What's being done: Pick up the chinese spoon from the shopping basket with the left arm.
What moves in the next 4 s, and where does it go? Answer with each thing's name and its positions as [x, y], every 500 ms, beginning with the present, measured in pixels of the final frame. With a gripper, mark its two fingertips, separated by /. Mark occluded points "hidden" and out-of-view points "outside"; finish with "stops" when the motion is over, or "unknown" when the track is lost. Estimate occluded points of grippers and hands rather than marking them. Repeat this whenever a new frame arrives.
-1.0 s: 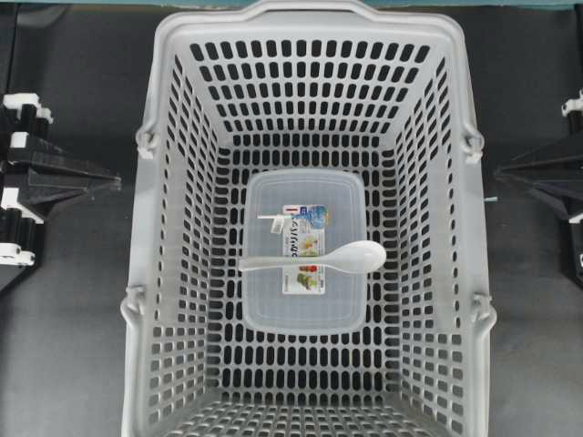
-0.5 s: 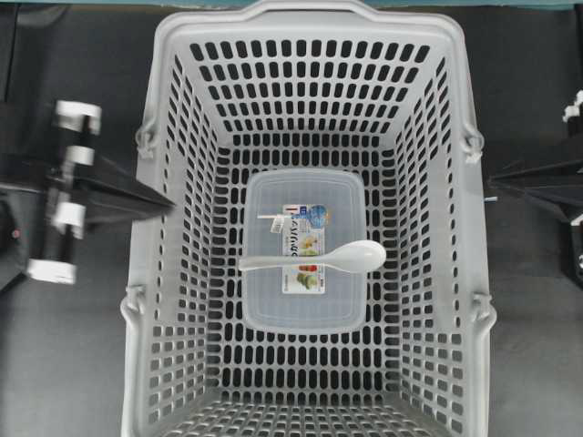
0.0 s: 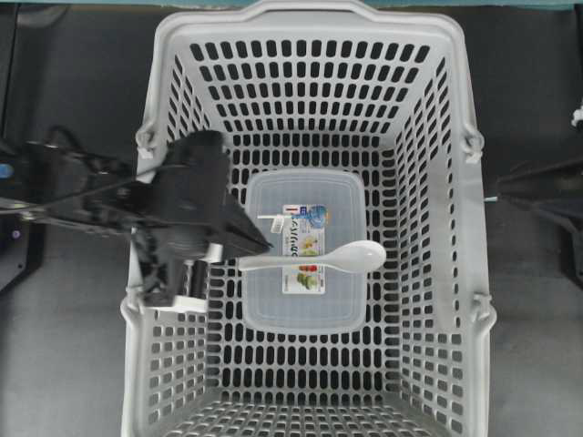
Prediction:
white chinese spoon: [319, 259] [319, 259] [319, 259] [319, 259] [319, 260] [321, 260] [328, 253] [335, 244] [342, 237]
left gripper: [271, 244]/[269, 249] [284, 223]/[277, 276] [293, 231]/[298, 282] [295, 236]/[299, 283] [296, 239]/[300, 280] [298, 252]/[299, 265] [300, 246]/[301, 255] [302, 237]/[303, 246] [303, 229]/[305, 239]
right gripper: [486, 183]/[487, 191] [495, 160]/[503, 219] [498, 157]/[508, 215] [498, 157]/[508, 215] [499, 157]/[508, 215] [500, 156]/[509, 215] [502, 155]/[511, 214] [505, 154]/[514, 214] [507, 154]/[516, 213]

